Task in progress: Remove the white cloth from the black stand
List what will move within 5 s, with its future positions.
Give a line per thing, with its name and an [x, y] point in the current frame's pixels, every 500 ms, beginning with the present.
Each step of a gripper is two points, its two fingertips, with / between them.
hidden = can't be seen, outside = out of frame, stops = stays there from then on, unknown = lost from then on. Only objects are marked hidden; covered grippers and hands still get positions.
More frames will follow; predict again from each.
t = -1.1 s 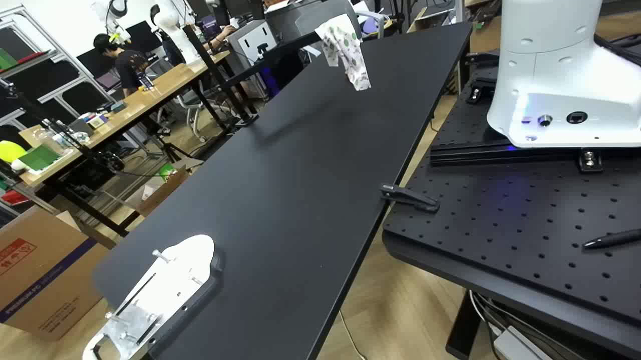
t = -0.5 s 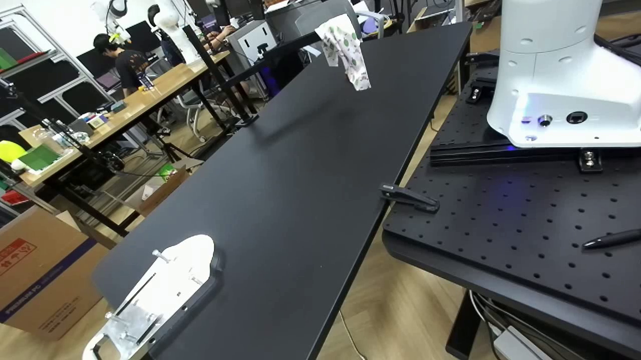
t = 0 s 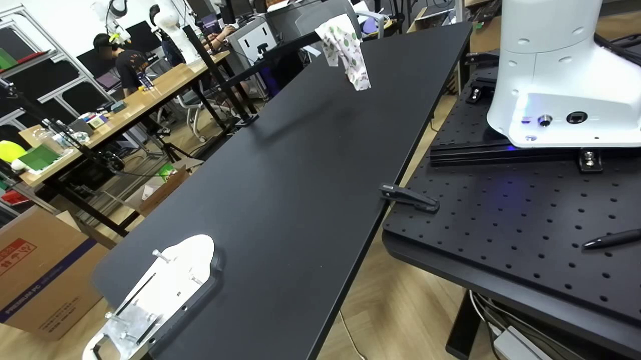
black robot gripper: outside outside outside outside outside outside [331, 14]/[355, 4] [335, 20]/[358, 10] [338, 24]/[353, 16] [344, 21]/[348, 20] [336, 16]/[340, 15]

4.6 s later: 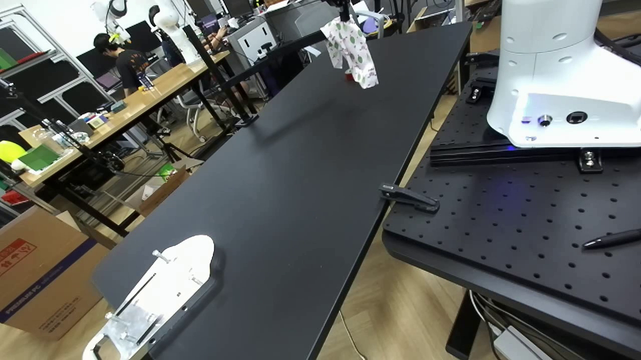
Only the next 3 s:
white patterned cloth: [351, 50] [348, 44] [340, 37] [318, 52] [311, 75] [311, 98] [311, 121]
black robot gripper: [344, 21]/[348, 20] [334, 15]/[338, 14] [320, 7]/[325, 6] [297, 22]/[302, 20] [291, 45]/[297, 40] [293, 66]/[301, 58] [296, 88]/[305, 76]

